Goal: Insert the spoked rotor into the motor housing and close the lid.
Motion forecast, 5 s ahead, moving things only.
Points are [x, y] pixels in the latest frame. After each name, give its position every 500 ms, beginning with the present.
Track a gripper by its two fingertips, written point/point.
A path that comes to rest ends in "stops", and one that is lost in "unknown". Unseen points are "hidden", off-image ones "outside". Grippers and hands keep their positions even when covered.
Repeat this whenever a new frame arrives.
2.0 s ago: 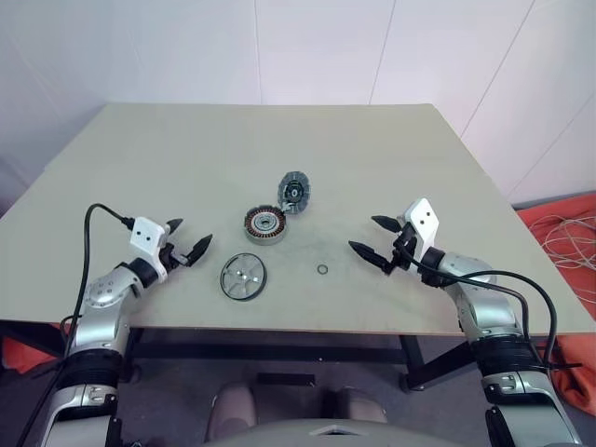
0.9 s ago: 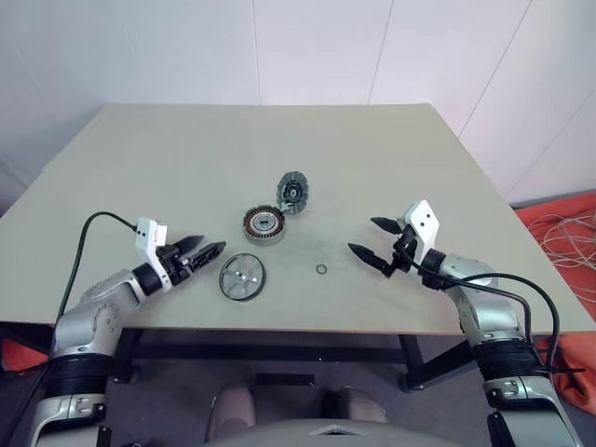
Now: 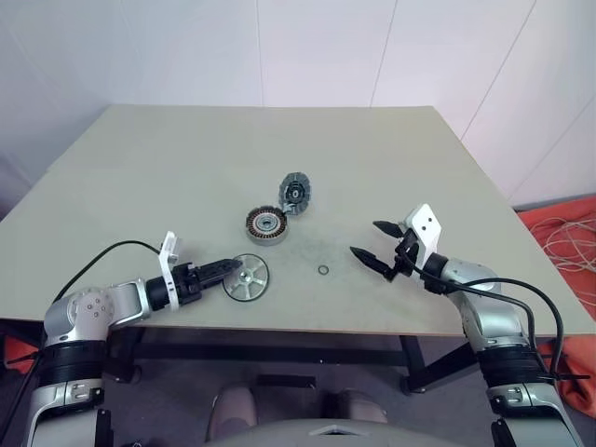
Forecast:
silver spoked rotor: [246, 277] [246, 281] [253, 277] [211, 228] [164, 212] [174, 224] [179, 231] [180, 231] [177, 231] [173, 231] [171, 230]
left gripper: [242, 263]/[239, 266] [244, 268]/[241, 271] [250, 283]/[247, 286] [209, 235]/[208, 239] [163, 212]/[167, 217] [186, 223]/[194, 229] [199, 235]/[213, 241] [180, 218]/[206, 232] [174, 217]/[201, 233] [168, 216]/[196, 234] [174, 211]/[201, 229]
right gripper: [372, 222]/[349, 247] [372, 226]/[351, 254] [368, 229]/[350, 260] [366, 228]/[349, 259] [361, 225]/[345, 257] [356, 224]/[340, 256] [327, 222]/[318, 257] [290, 219]/[291, 257] [280, 215]/[282, 250] [270, 210]/[272, 242] [264, 211]/[273, 242]

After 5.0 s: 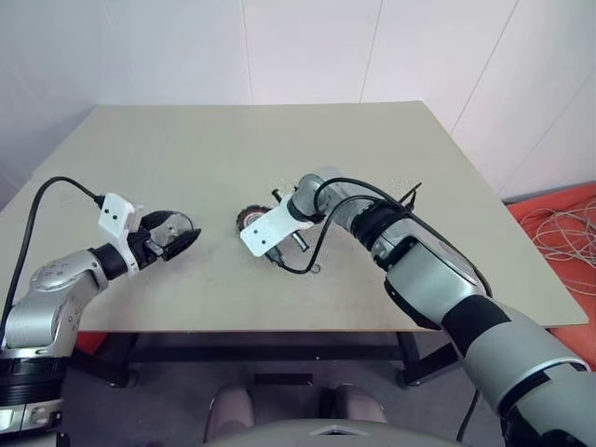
motor housing with copper coils: [258, 225] [255, 252] [257, 257] [248, 261] [247, 264] [253, 264] stops
round grey motor lid: hidden [287, 218] [284, 217] [250, 214] [260, 217] [267, 217] stops
left gripper: [174, 211]/[201, 229] [178, 211]/[206, 228] [179, 211]/[206, 229] [184, 215]/[211, 232] [188, 213]/[215, 230] [186, 221]/[212, 236] [168, 218]/[194, 229] [171, 227]/[198, 240] stops
right gripper: [264, 211]/[273, 242] [272, 235]/[284, 261] [282, 223]/[281, 255] [259, 209]/[269, 245] [263, 218]/[284, 246] [319, 205]/[314, 242] [353, 220]/[335, 248] [322, 247]/[307, 274] [322, 255]/[313, 273] [321, 264]/[318, 272] [320, 261]/[317, 274]

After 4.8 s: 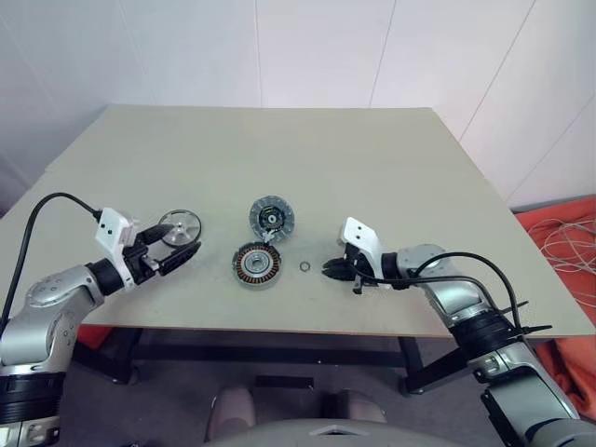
small metal ring: [304, 266] [304, 266] [304, 266] [304, 265] [302, 265] [278, 256] [264, 254] [259, 257] [255, 261] stops
left gripper: [174, 225]/[201, 242] [175, 227]/[202, 243] [176, 227]/[202, 244] [176, 227]/[203, 244] [179, 229]/[204, 247] [186, 239]/[210, 261] [193, 248]/[214, 274] stops
right gripper: [323, 265]/[322, 272] [315, 255]/[309, 278] [309, 249]/[300, 281] [306, 253]/[300, 275] [302, 258]/[299, 269] [278, 251]/[276, 261] [264, 248]/[261, 259] [259, 252]/[256, 262] [254, 256]/[251, 264] [257, 251]/[254, 258] [259, 246]/[257, 251]

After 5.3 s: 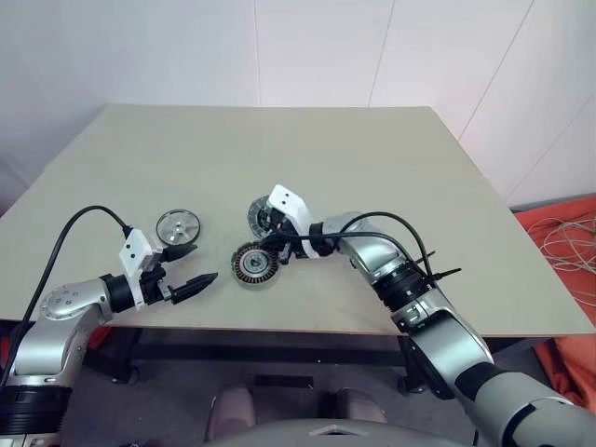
silver spoked rotor: [179, 228] [179, 228] [173, 230] [173, 230] [174, 230] [175, 229] [177, 229] [180, 228] [183, 225] [191, 221] [214, 232]
left gripper: [197, 246]/[218, 273] [197, 246]/[218, 273] [197, 246]/[218, 272] [197, 246]/[218, 272] [193, 238]/[215, 262] [187, 230]/[211, 251] [183, 227]/[204, 245] [180, 227]/[191, 238] [180, 227]/[181, 231] [186, 224]/[188, 228] [205, 235]/[207, 239]
right gripper: [260, 242]/[258, 246] [260, 254]/[258, 258] [249, 261]/[247, 264] [247, 250]/[245, 254] [250, 243]/[249, 246] [258, 239]/[256, 242] [275, 240]/[274, 250] [298, 238]/[294, 262] [317, 235]/[310, 272] [319, 234]/[311, 270] [322, 235]/[314, 270]

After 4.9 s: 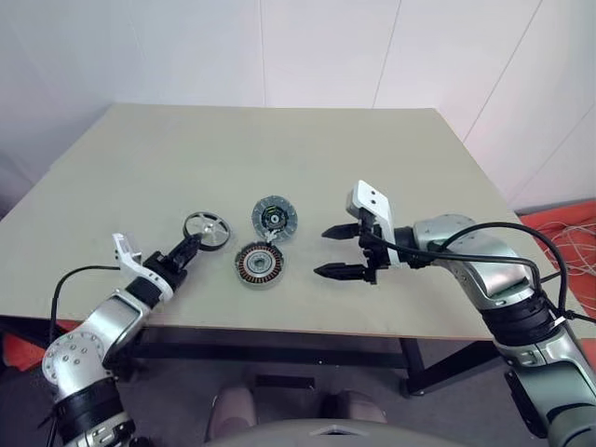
silver spoked rotor: [207, 231] [243, 235] [255, 245] [262, 252] [264, 255] [264, 251] [264, 259] [262, 260] [260, 262] stops
left gripper: [198, 235]/[200, 238] [233, 238]/[234, 243] [244, 248]/[244, 253] [251, 254]/[251, 260] [251, 257]/[251, 263] [253, 247]/[251, 263] [250, 237]/[248, 270] [212, 224]/[222, 247] [173, 212]/[196, 223] [140, 197]/[174, 203] [156, 212]/[187, 224]
right gripper: [321, 235]/[313, 270] [325, 235]/[318, 271] [327, 235]/[319, 271] [329, 235]/[321, 270] [330, 234]/[321, 270] [330, 232]/[320, 267] [329, 232]/[319, 267] [306, 234]/[299, 258] [283, 237]/[280, 249] [262, 242]/[260, 246] [262, 242]/[268, 256]

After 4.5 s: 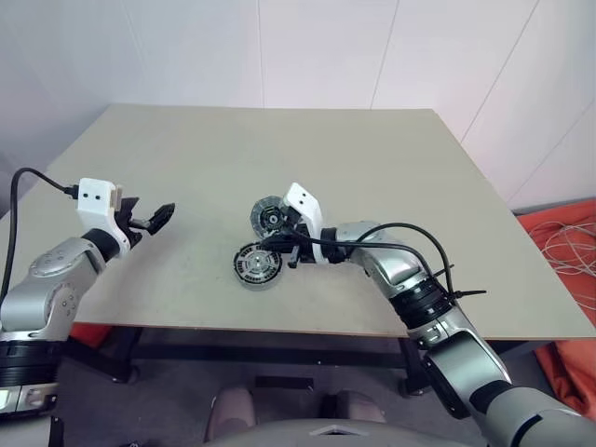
silver spoked rotor: [258, 263] [257, 262] [255, 262] [254, 260] [259, 253] [264, 245] hidden [277, 237] hidden [270, 238] [268, 238]
motor housing with copper coils: [258, 265] [257, 265] [255, 265] [254, 263] [258, 256] [263, 250] [284, 234] [273, 242] stops
round grey motor lid: [273, 219] [272, 218] [271, 218] [272, 218] [285, 219] [298, 221] hidden hidden hidden [310, 221] [303, 221]
left gripper: [140, 197]/[174, 203] [156, 212]/[187, 224] [172, 228]/[199, 245] [179, 245]/[203, 270] [182, 243]/[205, 271] [184, 242]/[207, 271] [194, 238]/[215, 266] [200, 239]/[220, 266] [200, 239]/[222, 265] [197, 234]/[220, 258] [191, 232]/[214, 255]
right gripper: [262, 242]/[260, 246] [262, 242]/[268, 256] [263, 241]/[277, 266] [263, 240]/[281, 271] [265, 236]/[282, 266] [267, 231]/[283, 261] [283, 219]/[297, 252] [273, 222]/[285, 260] [274, 176]/[278, 220] [320, 158]/[313, 187] [358, 226]/[357, 230]

